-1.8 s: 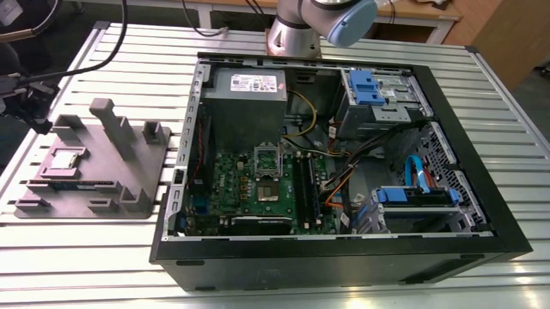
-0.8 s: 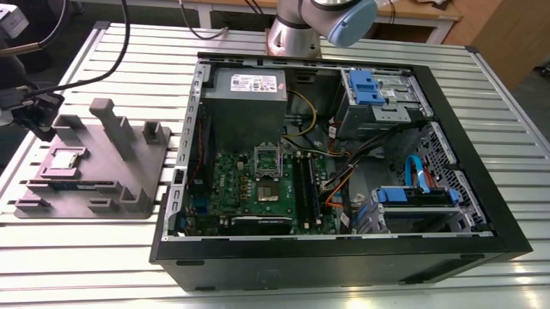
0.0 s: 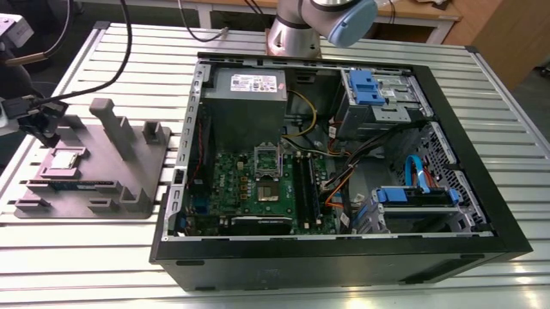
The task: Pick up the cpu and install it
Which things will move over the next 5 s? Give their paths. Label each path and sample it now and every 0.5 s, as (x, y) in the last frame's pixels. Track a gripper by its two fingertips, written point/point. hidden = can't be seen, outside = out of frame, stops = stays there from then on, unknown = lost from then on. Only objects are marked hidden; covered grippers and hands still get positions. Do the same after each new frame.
gripper: (56, 155)/(55, 155) (57, 158)/(56, 158) (59, 161)/(58, 161) (60, 162)/(59, 162) (61, 163)/(60, 163) (61, 164)/(61, 164) (62, 164)/(61, 164) (61, 165)/(61, 165) (62, 166)/(62, 166) stops

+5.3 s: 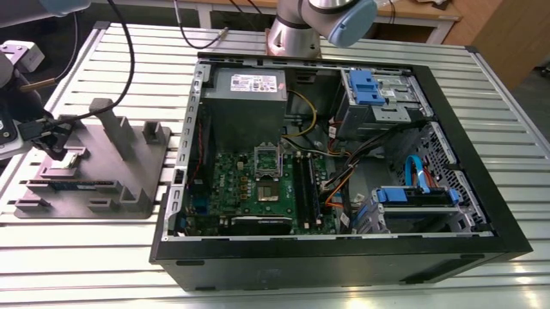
gripper: (64, 169)/(64, 169) (65, 169)/(64, 169) (65, 169)/(65, 169) (65, 169)/(65, 169) (65, 169)/(65, 169) (70, 169)/(60, 169) (74, 169)/(56, 168) stops

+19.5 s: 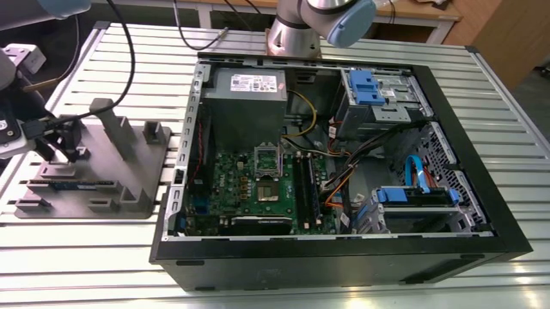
square silver CPU chip: (60, 156) (57, 153) (55, 151) (54, 150) (53, 149) (53, 149) (52, 149) (52, 149) (52, 148) (50, 145) (47, 142)
gripper: (76, 170)/(55, 170) (74, 168)/(53, 167) (71, 164)/(50, 164) (70, 163)/(49, 163) (70, 163)/(48, 162) (69, 162)/(48, 162) (69, 162)/(47, 161) (69, 162)/(47, 161) (69, 162)/(47, 161) (67, 160)/(45, 159) (64, 156)/(41, 155)

